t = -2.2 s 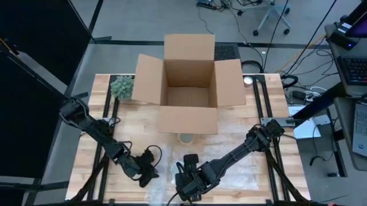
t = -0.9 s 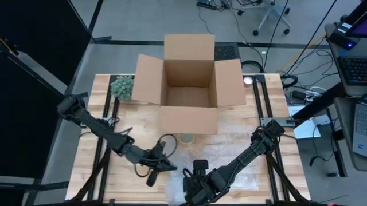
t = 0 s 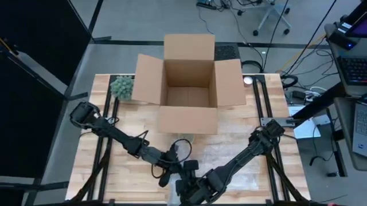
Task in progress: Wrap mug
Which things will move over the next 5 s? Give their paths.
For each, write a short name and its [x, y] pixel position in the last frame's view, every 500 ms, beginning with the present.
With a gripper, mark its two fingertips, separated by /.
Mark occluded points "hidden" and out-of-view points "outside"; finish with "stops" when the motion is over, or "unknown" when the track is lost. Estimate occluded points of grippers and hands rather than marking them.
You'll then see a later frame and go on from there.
left gripper: [189, 171]/[189, 169] [188, 171]/[188, 169] [175, 169]/[175, 167] [168, 169]/[169, 167] [166, 165]/[167, 157] [174, 167]/[173, 158] [181, 168]/[180, 159] [182, 169]/[181, 161] stops
right gripper: [181, 184]/[181, 175] [179, 181]/[179, 174] [179, 180]/[179, 173] [179, 180]/[179, 173] [179, 180]/[179, 173] [179, 180]/[179, 173] [179, 180]/[179, 173] [178, 180]/[178, 174] stops

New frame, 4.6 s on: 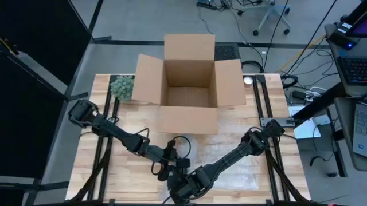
left gripper: [182, 169]/[182, 163] [182, 169]/[182, 163] [181, 169]/[182, 161] [181, 168]/[182, 159] [180, 165]/[182, 158] [182, 166]/[184, 158] [184, 167]/[185, 159] [183, 167]/[185, 159] [181, 167]/[184, 158] [180, 167]/[183, 158] [179, 157]/[181, 150]

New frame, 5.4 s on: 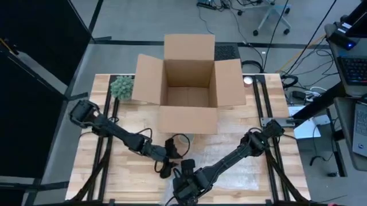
left gripper: [179, 164]/[183, 157] [179, 167]/[182, 158] [179, 167]/[182, 158] [179, 167]/[182, 158] [179, 167]/[182, 158] [179, 167]/[182, 158] [179, 167]/[182, 158] [180, 167]/[182, 159] [182, 169]/[182, 161] [185, 173]/[185, 164] [185, 173]/[184, 164]
right gripper: [178, 181]/[178, 175] [179, 180]/[179, 174] [186, 177]/[186, 170] [181, 177]/[181, 171] [182, 180]/[182, 173] [181, 181]/[181, 174] [179, 182]/[179, 176] [178, 183]/[178, 176] [178, 183]/[178, 177] [180, 182]/[180, 176] [182, 183]/[182, 176]

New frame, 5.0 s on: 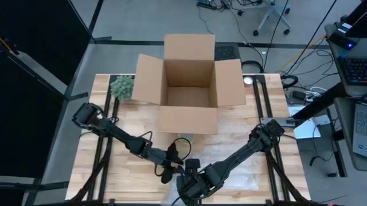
right gripper: [182, 183]/[182, 176] [182, 181]/[182, 175] [181, 179]/[181, 173] [182, 178]/[182, 172] [184, 178]/[184, 172] [184, 177]/[184, 171] [182, 175]/[183, 169] [181, 174]/[182, 169] [182, 174]/[183, 168] [181, 174]/[182, 169] [188, 178]/[189, 172]

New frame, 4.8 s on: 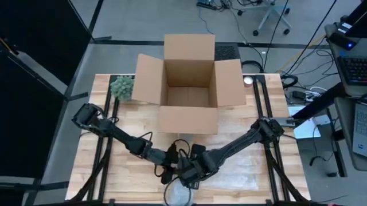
left gripper: [185, 173]/[184, 164] [185, 173]/[183, 164] [185, 173]/[183, 164] [185, 173]/[183, 164] [185, 173]/[183, 164] [185, 173]/[183, 164] [185, 173]/[184, 164] [179, 168]/[179, 160] [156, 178]/[157, 169] [157, 183]/[159, 175] [165, 187]/[167, 179]
right gripper: [183, 175]/[184, 169] [196, 183]/[196, 176] [195, 200]/[195, 192] [186, 197]/[188, 190] [183, 193]/[185, 186] [181, 189]/[182, 181] [180, 187]/[180, 179] stops

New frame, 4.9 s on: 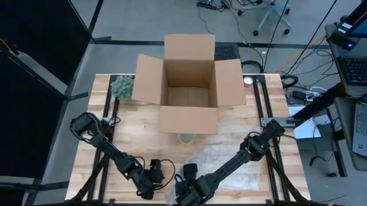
left gripper: [163, 187]/[165, 178] [174, 190]/[174, 181] [176, 192]/[176, 183] [178, 190]/[178, 181] [179, 185]/[180, 175] [180, 180]/[181, 171] [181, 181]/[182, 172] stops
right gripper: [180, 187]/[180, 179] [180, 186]/[180, 178] [180, 186]/[180, 178] [180, 186]/[180, 178] [180, 186]/[180, 178] [181, 186]/[181, 178] [186, 187]/[186, 179] [192, 187]/[192, 179] [189, 185]/[189, 177] [183, 184]/[183, 176] [181, 185]/[181, 177]

